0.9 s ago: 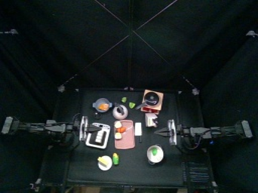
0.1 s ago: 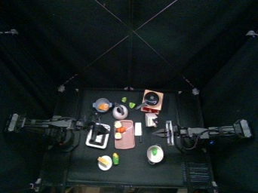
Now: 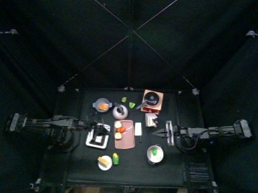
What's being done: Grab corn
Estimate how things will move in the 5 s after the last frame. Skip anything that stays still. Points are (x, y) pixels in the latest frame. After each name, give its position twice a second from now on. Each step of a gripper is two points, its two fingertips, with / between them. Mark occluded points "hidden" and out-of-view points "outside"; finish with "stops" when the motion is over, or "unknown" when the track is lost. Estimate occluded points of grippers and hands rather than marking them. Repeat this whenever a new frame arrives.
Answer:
robot's left gripper: (108, 133)/(108, 133) (111, 134)/(111, 134) (112, 131)/(112, 131) (115, 144)/(119, 148) (113, 153)/(120, 159) (112, 156)/(120, 162) (112, 156)/(120, 162) (114, 157)/(121, 162) (118, 159)/(125, 164) (115, 156)/(122, 161) (118, 155)/(124, 159)

